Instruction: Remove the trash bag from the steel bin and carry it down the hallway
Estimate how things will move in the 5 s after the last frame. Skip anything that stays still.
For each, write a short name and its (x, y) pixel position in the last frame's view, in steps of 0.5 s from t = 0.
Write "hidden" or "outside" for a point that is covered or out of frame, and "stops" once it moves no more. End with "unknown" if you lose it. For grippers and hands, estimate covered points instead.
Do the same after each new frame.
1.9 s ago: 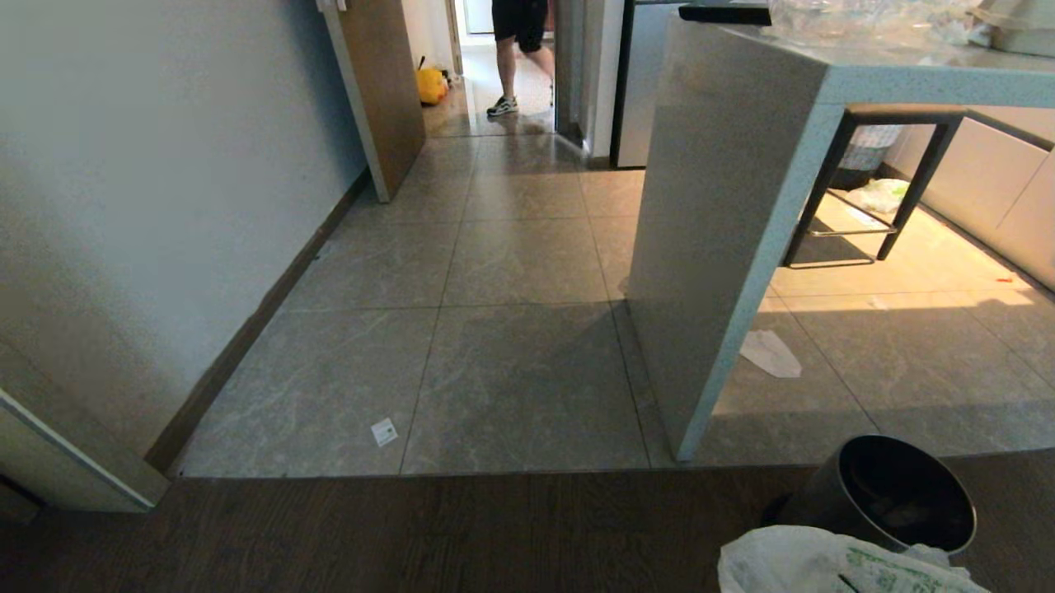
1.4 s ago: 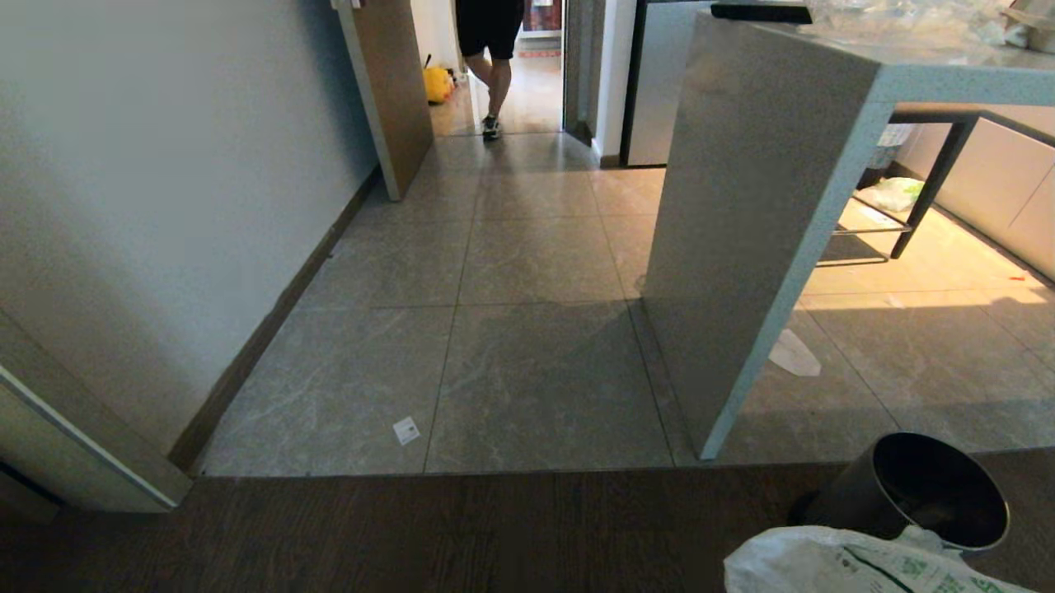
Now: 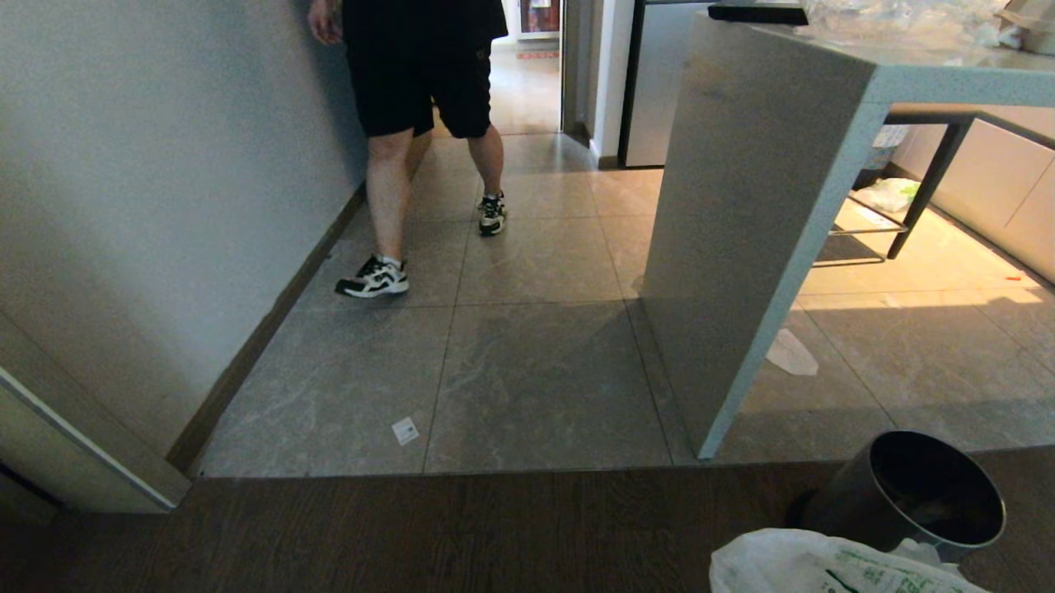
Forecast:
white plastic trash bag with green print: (844, 567) (861, 567) (868, 567) (865, 568) (851, 570) (847, 571) (855, 567) (846, 566) (854, 572) (837, 572) (841, 571)

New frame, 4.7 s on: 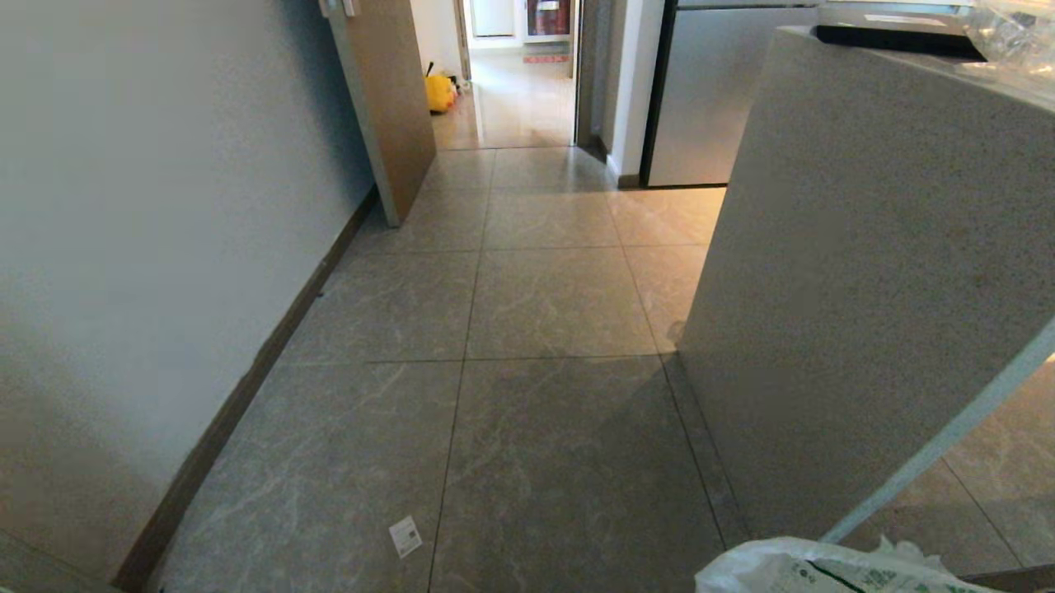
white plastic trash bag with green print: (829, 572) (851, 571) (852, 570) (842, 571) (854, 560) (844, 571) stops

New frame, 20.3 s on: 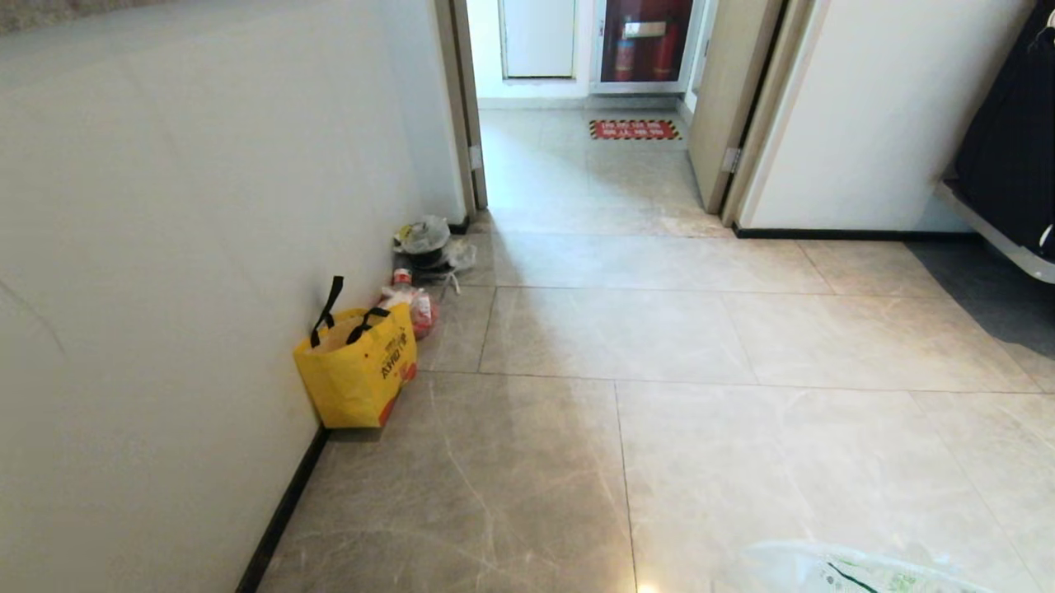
white plastic trash bag with green print: (860, 572) (858, 574) (852, 572) (849, 570) (848, 571) (844, 572) (844, 571) (833, 564) stops

